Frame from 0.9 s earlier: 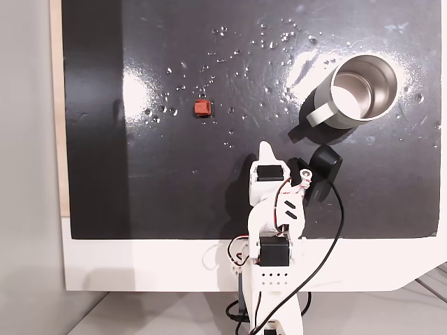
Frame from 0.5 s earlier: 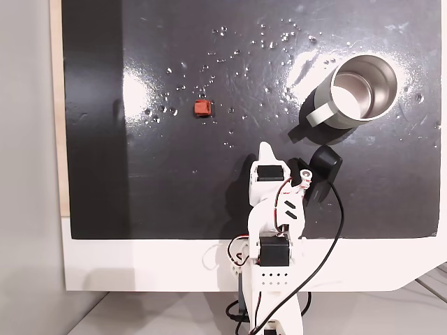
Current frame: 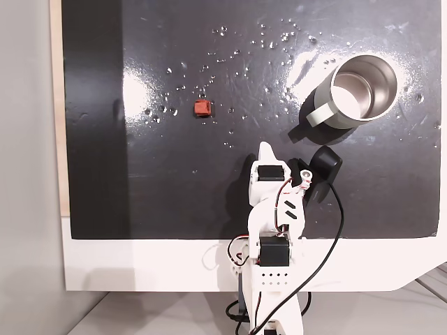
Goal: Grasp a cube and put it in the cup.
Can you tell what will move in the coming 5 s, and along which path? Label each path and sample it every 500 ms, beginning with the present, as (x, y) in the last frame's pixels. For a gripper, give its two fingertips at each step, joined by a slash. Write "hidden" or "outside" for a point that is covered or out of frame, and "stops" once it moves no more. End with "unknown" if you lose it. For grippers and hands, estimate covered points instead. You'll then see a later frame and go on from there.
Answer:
gripper: (266, 145)/(266, 145) (252, 137)/(252, 137) (234, 115)/(234, 115) (212, 92)/(212, 92) (192, 96)/(192, 96) (205, 109)/(205, 109) (201, 107)/(201, 107) (203, 112)/(204, 104) (206, 110)/(211, 83) (208, 114)/(212, 87) (201, 119)/(203, 93)

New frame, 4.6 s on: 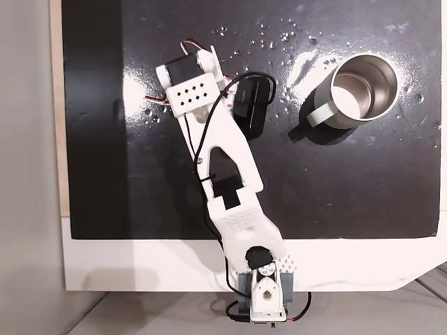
gripper: (207, 114)/(210, 87) (201, 119)/(203, 95) (201, 121)/(202, 110) (200, 119)/(201, 108) (195, 96)/(195, 84) (207, 90)/(208, 76) (291, 79)/(296, 64) (349, 94)/(356, 81) (354, 100)/(360, 88) (362, 104)/(381, 68) (362, 104)/(381, 68)

